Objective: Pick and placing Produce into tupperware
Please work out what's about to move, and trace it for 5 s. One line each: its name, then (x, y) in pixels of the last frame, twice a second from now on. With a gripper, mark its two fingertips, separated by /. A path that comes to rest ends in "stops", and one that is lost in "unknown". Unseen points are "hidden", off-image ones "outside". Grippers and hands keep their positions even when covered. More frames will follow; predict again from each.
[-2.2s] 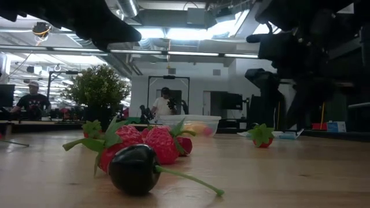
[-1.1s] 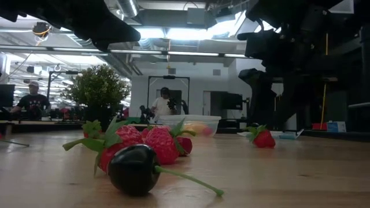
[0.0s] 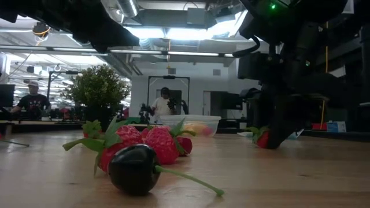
red strawberry with green leaves: (264, 138) (263, 127) (258, 104) (254, 73) (267, 58) (283, 52) (288, 55) (275, 73) (247, 86) (220, 94) (206, 98)
robot's left gripper: (138, 42)/(138, 42) (136, 43)/(136, 42) (136, 43)/(135, 42) (136, 44)/(135, 41) (137, 44)/(135, 41) (136, 43)/(135, 42) (136, 43)/(136, 42) (136, 43)/(136, 43) (140, 47)/(140, 46) (138, 53)/(137, 51) (138, 54)/(137, 52)
robot's right gripper: (267, 149)/(255, 145) (267, 148)/(257, 145) (259, 104)/(252, 105) (248, 71)/(243, 75) (261, 60)/(256, 65) (294, 39)/(281, 46) (287, 53)/(277, 59) (267, 75)/(266, 78) (241, 90)/(242, 90) (216, 97)/(215, 97) (203, 93)/(200, 93)

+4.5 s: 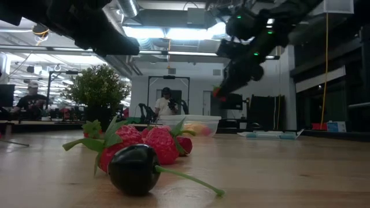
red strawberry with green leaves: (220, 94) (206, 98) (197, 101) (196, 104) (196, 107) (196, 112) (201, 122) (206, 130) stops
robot's right gripper: (216, 97)/(215, 97) (203, 93)/(200, 93) (196, 106)/(193, 107) (195, 106)/(192, 107) (194, 110)/(191, 111) (196, 116)/(193, 117) (198, 117)/(195, 119) (198, 114)/(196, 117) (199, 88)/(198, 95) (208, 56)/(205, 65) (243, 43)/(235, 53)

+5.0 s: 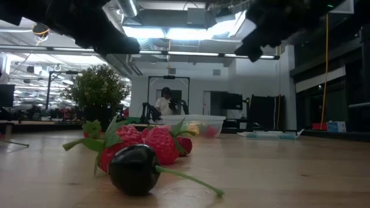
robot's left gripper: (139, 51)/(138, 48) (143, 41)/(142, 39) (141, 39)/(139, 36) (125, 61)/(123, 59) (87, 59)/(83, 55) (20, 74)/outside outside outside (1, 129)/outside outside outside
robot's right gripper: (243, 43)/(235, 53) (265, 45)/(254, 57) (264, 55)/(254, 66) (263, 64)/(254, 74) (262, 60)/(253, 71) (264, 49)/(253, 61) (270, 44)/(257, 57) stops

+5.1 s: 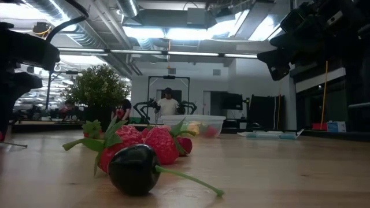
red cherry with stem: (1, 138) (1, 137) (3, 116) (54, 53) (83, 29) (91, 38) (98, 43) (121, 64) (149, 82) (172, 92) (178, 87)
robot's left gripper: outside outside (5, 121)/outside (61, 60)/(52, 56) (89, 36)/(84, 33) (98, 40)/(93, 35) (106, 47)/(101, 41) (127, 67)/(128, 64) (153, 84)/(156, 83) (175, 93)/(178, 92) (182, 89)/(184, 88)

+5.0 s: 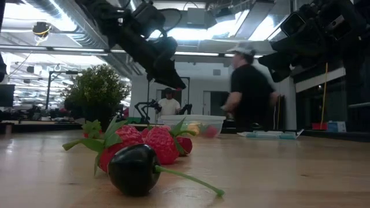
red cherry with stem: (178, 87) (184, 103) (181, 115) (180, 123) hidden hidden hidden hidden hidden hidden hidden
robot's left gripper: (182, 89)/(184, 88) (188, 105)/(190, 105) (185, 122)/(187, 122) (186, 121)/(187, 122) (185, 113)/(189, 115) (184, 84)/(187, 82) (178, 61)/(179, 54) (149, 52)/(142, 39) (137, 33)/(125, 19) (126, 25)/(110, 9) (125, 25)/(108, 8)
robot's right gripper: (272, 47)/(258, 61) (272, 47)/(258, 61) (272, 48)/(258, 61) (272, 48)/(258, 61) (272, 48)/(259, 61) (273, 53)/(260, 66) (272, 54)/(259, 66) (244, 40)/(232, 54) (235, 49)/(221, 62) (247, 43)/(230, 54) (237, 67)/(219, 69)

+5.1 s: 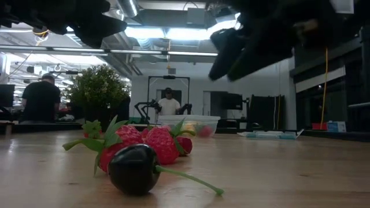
dark red cherry with stem: (183, 146) (183, 146) (183, 146) (183, 146) (179, 143) (183, 130) (189, 100) (201, 62) (227, 46) (248, 51) (254, 64)
robot's left gripper: (125, 26)/(108, 9) (124, 26)/(106, 9) (124, 26)/(106, 9) (124, 26)/(106, 9) (124, 26)/(106, 9) (124, 26)/(106, 9) (124, 26)/(107, 9) (124, 26)/(107, 10) (126, 27)/(111, 10) (132, 32)/(120, 17) (132, 32)/(121, 17)
robot's right gripper: (228, 80)/(211, 80) (209, 105)/(187, 99) (209, 143)/(185, 133) (205, 153)/(182, 143) (197, 151)/(196, 151) (206, 151)/(205, 151) (201, 101)/(201, 101) (217, 69)/(217, 69) (240, 60)/(240, 60) (258, 66)/(258, 66) (263, 80)/(263, 80)

